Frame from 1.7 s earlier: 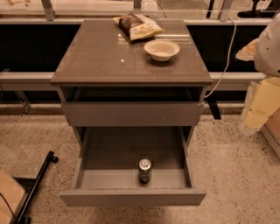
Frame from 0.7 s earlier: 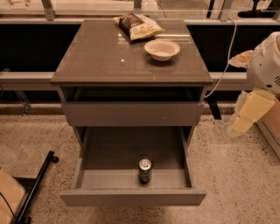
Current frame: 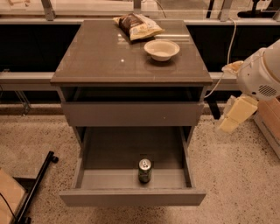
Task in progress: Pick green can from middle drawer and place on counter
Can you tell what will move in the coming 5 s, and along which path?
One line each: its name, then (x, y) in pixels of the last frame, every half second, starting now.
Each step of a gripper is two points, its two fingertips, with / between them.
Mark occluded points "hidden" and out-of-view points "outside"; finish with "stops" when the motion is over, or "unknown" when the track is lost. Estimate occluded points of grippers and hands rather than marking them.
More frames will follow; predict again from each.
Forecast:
robot gripper: (218, 130)/(222, 69) (206, 143)/(213, 87) (198, 151)/(207, 97) (190, 155)/(201, 105) (185, 161)/(196, 113) (181, 168)/(192, 122) (176, 172)/(188, 129) (168, 175)/(182, 137) (159, 176)/(174, 143) (147, 178)/(162, 148) (140, 178)/(152, 152)

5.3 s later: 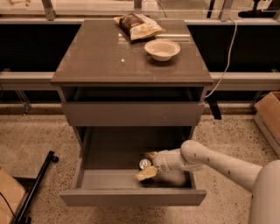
green can: (145, 171) (149, 168) (156, 167) (173, 151) (191, 136) (208, 102) (217, 68) (216, 68) (208, 60) (196, 52) (184, 51)
robot gripper: (136, 178)/(146, 154) (141, 172)/(150, 157) (148, 168)/(157, 155) (164, 153)/(172, 138) (180, 139)/(190, 121) (196, 106)/(206, 85) (204, 74)/(215, 50) (203, 73)/(214, 50) (196, 63)/(207, 41) (185, 55)/(198, 34) (175, 52)/(187, 33)

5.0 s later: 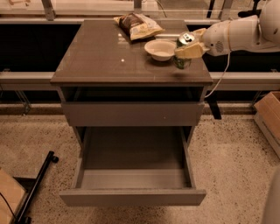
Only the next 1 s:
green can: (184, 51) (174, 54) (171, 57)
robot gripper: (175, 52)/(187, 33) (166, 54)/(179, 36) (162, 56)/(176, 39)

